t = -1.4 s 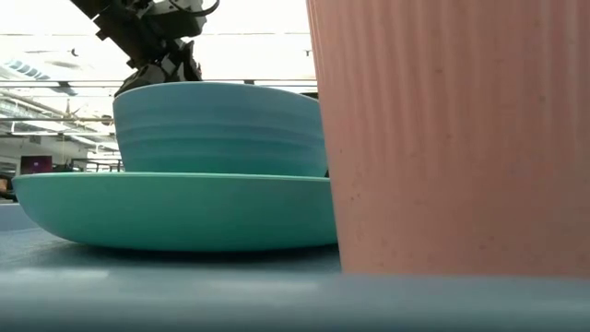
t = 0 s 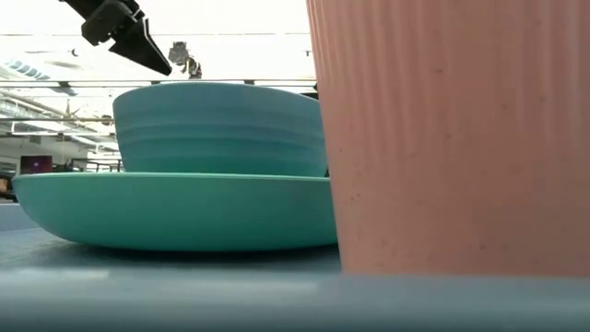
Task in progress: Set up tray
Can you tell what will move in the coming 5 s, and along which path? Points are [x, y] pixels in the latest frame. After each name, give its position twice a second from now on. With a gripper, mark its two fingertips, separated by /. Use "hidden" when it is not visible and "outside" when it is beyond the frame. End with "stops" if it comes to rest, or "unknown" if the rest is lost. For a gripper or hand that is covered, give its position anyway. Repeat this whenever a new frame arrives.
robot's right gripper: [332, 181]/[332, 181] [330, 197]/[330, 197] [323, 197]/[323, 197] [322, 197]/[322, 197] [319, 211]/[319, 211] [312, 207]/[312, 207] [311, 205]/[311, 205] [312, 205]/[312, 205] [314, 208]/[307, 199] [318, 205]/[306, 187] [312, 167]/[305, 153]

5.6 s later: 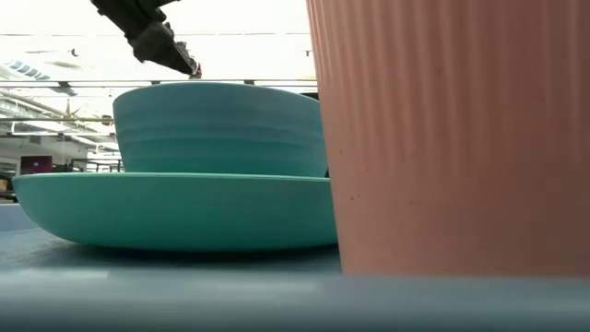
robot's left gripper: [189, 66]/[191, 71] [195, 82]/[199, 84] [202, 120]/[204, 120] [200, 131]/[199, 127] [175, 138]/[174, 138] [169, 158]/[169, 158] [174, 186]/[174, 186] [183, 199]/[183, 198] [185, 199]/[185, 199] [184, 200]/[184, 200] [182, 215]/[182, 215]
robot's right gripper: [323, 123]/[327, 115] [338, 132]/[344, 127] [339, 146]/[339, 149] [343, 146]/[340, 151] [346, 141]/[346, 141] [339, 167]/[339, 167] [324, 182]/[324, 182] [329, 191]/[329, 191] [327, 191]/[327, 191] [323, 201]/[323, 201] [316, 207]/[316, 207]

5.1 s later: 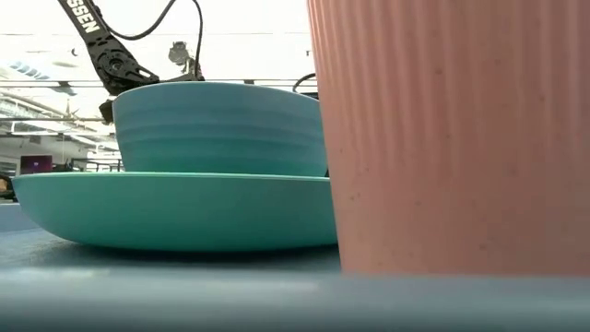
robot's left gripper: [183, 216]/[183, 216] [188, 217]/[188, 217] [190, 218]/[190, 218] [197, 216]/[196, 216] [187, 218]/[187, 218] [184, 217]/[183, 216] [187, 215]/[187, 215] [194, 213]/[194, 212] [199, 211]/[199, 210] [200, 212]/[200, 212] [205, 193]/[205, 193]
robot's right gripper: [317, 208]/[317, 208] [316, 209]/[316, 209] [315, 208]/[315, 208] [314, 207]/[314, 207] [314, 207]/[314, 207] [317, 209]/[317, 209] [317, 202]/[317, 202] [320, 205]/[320, 205] [321, 218]/[321, 218] [325, 223]/[325, 223] [318, 219]/[318, 219]

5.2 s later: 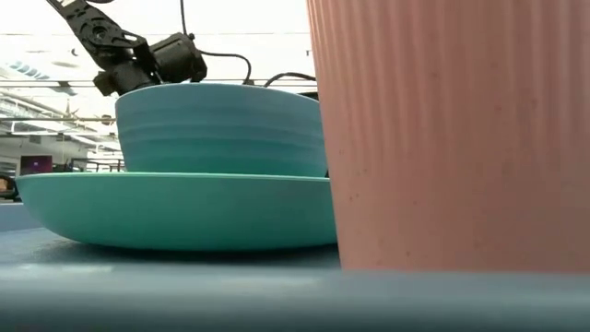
robot's left gripper: [204, 177]/[204, 176] [182, 185]/[182, 185] [172, 197]/[172, 196] [172, 206]/[172, 206] [175, 214]/[175, 214] [180, 218]/[180, 218] [182, 220]/[182, 220] [186, 219]/[186, 219] [204, 196]/[203, 196] [200, 197]/[200, 197] [199, 215]/[199, 215]
robot's right gripper: [318, 219]/[318, 219] [317, 218]/[317, 218] [317, 218]/[317, 218] [316, 218]/[316, 218] [317, 218]/[317, 218] [317, 219]/[317, 219] [317, 219]/[317, 219] [317, 219]/[317, 219] [324, 224]/[324, 224] [331, 229]/[331, 229] [333, 230]/[333, 230]

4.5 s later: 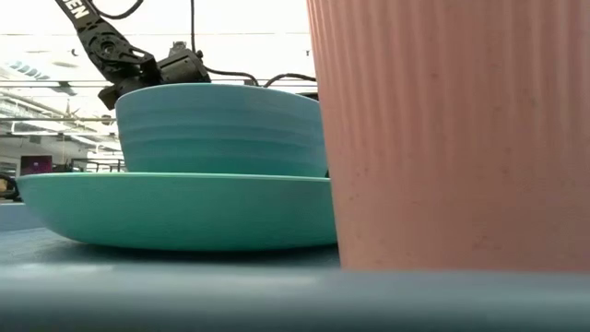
robot's left gripper: [201, 197]/[200, 197] [199, 215]/[199, 215] [202, 215]/[202, 215] [209, 206]/[209, 206] [215, 201]/[215, 201] [215, 215]/[215, 215] [214, 217]/[214, 217] [212, 218]/[212, 218] [212, 218]/[212, 217] [216, 215]/[215, 215] [219, 214]/[219, 213]
robot's right gripper: [331, 229]/[331, 229] [332, 230]/[332, 230] [333, 230]/[333, 230] [333, 230]/[333, 230] [332, 230]/[332, 230] [332, 230]/[332, 230] [335, 232]/[335, 232] [337, 215]/[337, 215] [302, 174]/[302, 174] [267, 185]/[267, 185] [259, 195]/[259, 195]

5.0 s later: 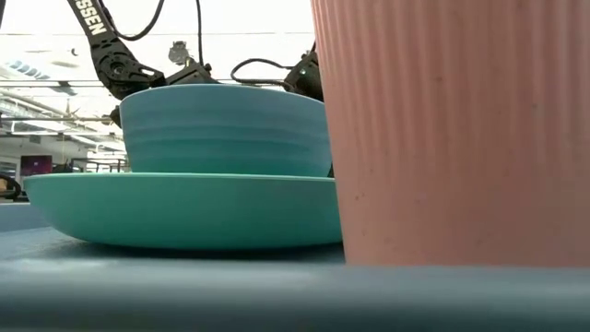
robot's right gripper: [260, 196]/[260, 196] [252, 201]/[252, 201] [250, 216]/[250, 216] [248, 215]/[248, 215] [243, 209]/[243, 209] [244, 212]/[244, 212] [240, 208]/[240, 208] [235, 202]/[235, 202] [239, 206]/[239, 206] [243, 210]/[243, 210] [243, 210]/[243, 210]

